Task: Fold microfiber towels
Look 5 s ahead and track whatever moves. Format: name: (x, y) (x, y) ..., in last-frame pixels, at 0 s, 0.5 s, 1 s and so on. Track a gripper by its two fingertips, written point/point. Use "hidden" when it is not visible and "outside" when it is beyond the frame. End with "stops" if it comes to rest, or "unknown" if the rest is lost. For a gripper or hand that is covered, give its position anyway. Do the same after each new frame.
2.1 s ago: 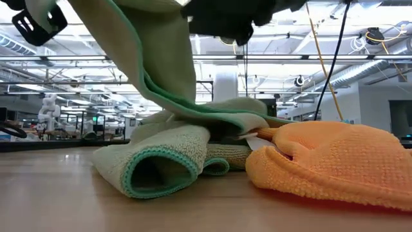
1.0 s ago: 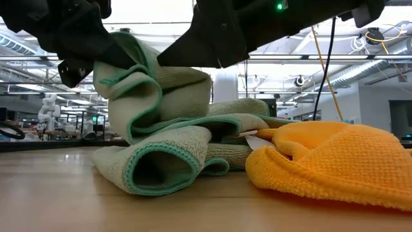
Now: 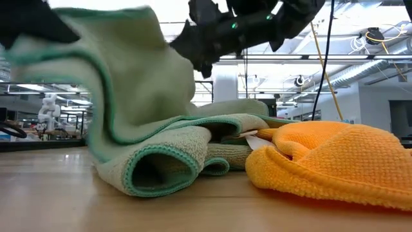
green microfiber towel: (149, 115) (158, 126) (169, 123) (172, 123) (173, 126) (173, 130) (172, 129) (171, 126) (170, 128) (171, 124) (173, 124)
robot's left gripper: (81, 45)/(80, 44) (104, 70)/(103, 69) (134, 49)/(134, 48) (143, 42)/(142, 40) (152, 49)/(152, 48) (146, 72)/(148, 42) (139, 62)/(141, 27) (140, 54)/(140, 21) (121, 41)/(116, 11) (128, 28)/(126, 8) (135, 36)/(135, 21)
robot's right gripper: (156, 58)/(158, 63) (160, 63)/(165, 71) (170, 28)/(178, 39) (153, 58)/(163, 60) (156, 68)/(156, 68) (153, 84)/(153, 84) (142, 72)/(143, 73) (126, 44)/(127, 45) (139, 74)/(140, 75) (131, 42)/(132, 42) (128, 40)/(129, 41)

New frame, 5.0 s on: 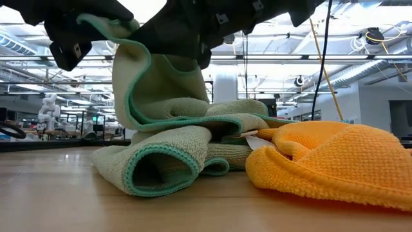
green microfiber towel: (173, 124) (161, 130) (140, 132) (138, 135) (140, 140) (142, 142) (142, 142) (138, 141) (132, 142) (135, 146) (140, 148)
robot's left gripper: (135, 36)/(135, 21) (94, 51)/(94, 50) (15, 114)/(15, 113) outside outside outside outside outside outside outside outside
robot's right gripper: (128, 40)/(129, 41) (143, 51)/(147, 61) (174, 86)/(175, 92) (185, 86)/(182, 93) (176, 69)/(176, 81) (174, 67)/(173, 77) (174, 68)/(172, 77) (174, 68)/(172, 77) (174, 68)/(172, 77) (174, 68)/(172, 77) (171, 62)/(170, 73)

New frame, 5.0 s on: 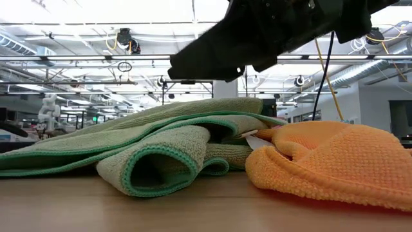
green microfiber towel: (140, 148) (136, 148) (125, 148) (122, 147) (122, 147) (120, 145) (116, 143) (113, 140) (113, 142) (121, 147) (121, 148)
robot's left gripper: outside (51, 153)/(44, 158) (20, 147)/(18, 148) (103, 56)/(98, 52) (44, 117)/(31, 117) (67, 90)/(37, 98) (98, 106)/(76, 126) (79, 79)/(78, 80) (33, 91)/(33, 91) (13, 104)/(2, 106) (71, 54)/(63, 47)
robot's right gripper: (171, 62)/(170, 73) (106, 66)/(118, 78) (179, 79)/(183, 84) (251, 108)/(247, 111) (266, 104)/(258, 108) (250, 94)/(245, 98) (245, 94)/(240, 98) (245, 94)/(240, 97) (245, 94)/(240, 97) (245, 94)/(240, 97) (234, 82)/(231, 86)

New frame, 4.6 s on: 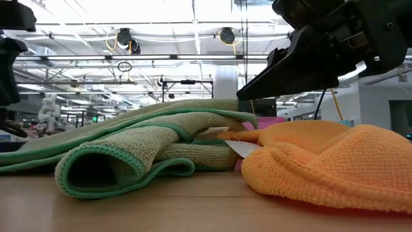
green microfiber towel: (121, 148) (121, 148) (121, 148) (121, 148) (121, 147) (123, 145) (130, 137) (128, 128) (113, 113) (101, 103) (105, 103)
robot's left gripper: (17, 103)/(7, 106) (91, 23)/(83, 12) (164, 38)/(164, 27) (181, 88)/(181, 80) (180, 88)/(179, 81) (186, 76)/(184, 68) (186, 76)/(184, 69) (176, 70)/(176, 70) (116, 19)/(116, 18) outside (96, 6)/(95, 5)
robot's right gripper: (245, 94)/(240, 96) (238, 75)/(235, 80) (265, 95)/(260, 97) (246, 94)/(248, 92) (224, 102)/(229, 109) (219, 99)/(220, 99) (199, 63)/(199, 63) (193, 51)/(193, 51) (207, 49)/(205, 59) (207, 71)/(205, 85) (288, 158)/(282, 160)

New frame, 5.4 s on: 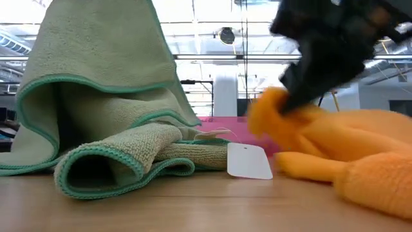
green microfiber towel: (106, 103) (108, 103) (115, 106) (122, 113) (128, 128) (122, 137) (122, 140) (122, 141) (122, 141) (118, 143) (116, 144)
orange microfiber towel: (344, 152) (333, 153) stops
robot's left gripper: outside outside outside (143, 22)/(142, 21) (160, 56)/(157, 54) (119, 71)/(111, 62) (116, 72)/(109, 68) (94, 87)/(87, 84) (23, 141)/(15, 140) outside outside
robot's right gripper: (278, 110)/(273, 114) (244, 105)/(244, 112) (197, 87)/(198, 97) (213, 114)/(213, 114) (210, 99)/(212, 107) (216, 109)/(218, 116) (214, 113)/(216, 118) (203, 121)/(206, 124) (199, 115)/(200, 120) (200, 111)/(200, 111) (203, 116)/(205, 120)

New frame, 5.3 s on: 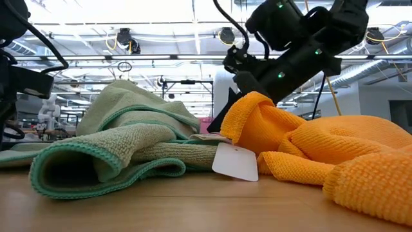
green microfiber towel: (115, 145) (111, 146) (106, 148) (107, 147) (108, 146) (109, 147) stops
robot's left gripper: outside outside (4, 156)/outside (19, 152)/(15, 154) (26, 150)/(23, 152) (25, 150)/(21, 153) (9, 146)/outside (34, 117)/(28, 121) (57, 129)/(50, 130) (47, 149)/(40, 154) (19, 145)/(19, 145)
robot's right gripper: (210, 132)/(214, 132) (205, 116)/(209, 120) (202, 105)/(206, 115) (192, 119)/(194, 126) (197, 91)/(197, 91) (215, 125)/(215, 126) (229, 131)/(230, 137) (237, 129)/(233, 131) (241, 129)/(237, 131) (252, 127)/(243, 129) (222, 92)/(219, 99)

